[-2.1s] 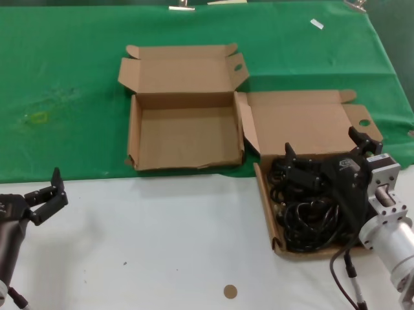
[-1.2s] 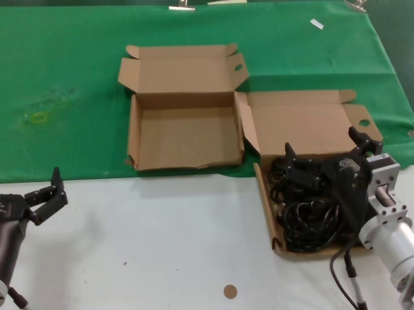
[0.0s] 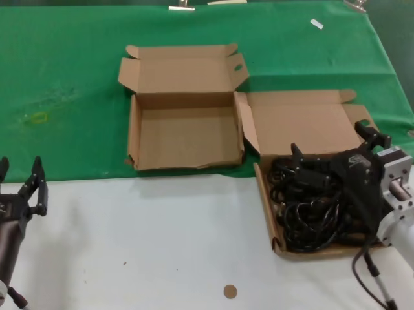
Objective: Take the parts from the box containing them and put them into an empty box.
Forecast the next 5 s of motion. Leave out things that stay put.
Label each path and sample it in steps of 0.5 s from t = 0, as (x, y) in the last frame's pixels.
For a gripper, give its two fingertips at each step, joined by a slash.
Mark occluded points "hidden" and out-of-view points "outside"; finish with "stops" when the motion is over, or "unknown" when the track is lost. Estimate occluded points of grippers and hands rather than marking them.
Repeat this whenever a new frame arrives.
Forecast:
bundled black power cord: (322, 211) (322, 211) (322, 211) (322, 210) (323, 209) (324, 209) (325, 209) (324, 201) (321, 187) (309, 158) (266, 131)
robot's left gripper: (8, 163)/(41, 161) (18, 161)/(31, 160) (22, 160)/(27, 160) stops
robot's right gripper: (296, 148)/(357, 126) (300, 159)/(351, 116) (311, 200)/(336, 137) (348, 228)/(350, 162) (353, 231)/(348, 169) (343, 224)/(338, 173) (333, 214)/(331, 189) (336, 212)/(335, 202) (338, 198)/(337, 192) (320, 156)/(319, 151) (270, 126)/(269, 121)

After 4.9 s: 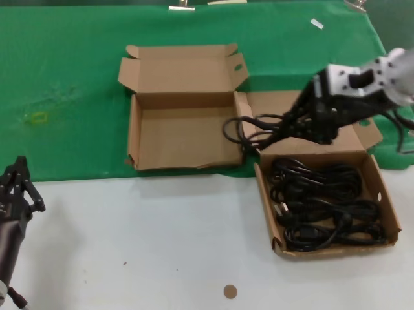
bundled black power cord: (275, 134) (229, 120) (195, 112) (193, 121) (190, 129) (188, 136) stops
robot's left gripper: (23, 160)/(27, 160) (23, 160)/(27, 160) (23, 160)/(27, 160) (23, 160)/(27, 160) (23, 160)/(27, 160) (22, 161)/(28, 160) (15, 162)/(34, 160) (4, 164)/(43, 162) outside/(55, 166) outside/(58, 168) outside/(58, 168)
robot's right gripper: (281, 130)/(280, 125) (230, 117)/(229, 112) (196, 109)/(195, 104) (185, 105)/(184, 100) (182, 100)/(181, 89) (181, 108)/(178, 75) (161, 126)/(169, 77) (163, 133)/(190, 81) (191, 135)/(234, 93) (240, 139)/(294, 112) (287, 146)/(348, 130)

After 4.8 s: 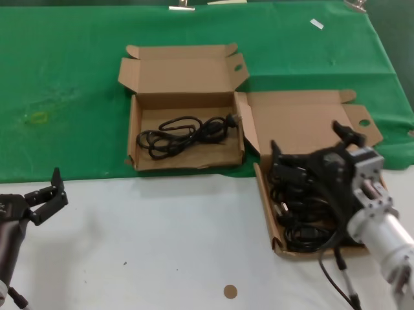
robot's right gripper: (275, 144)/(334, 125) (288, 146)/(349, 131) stops

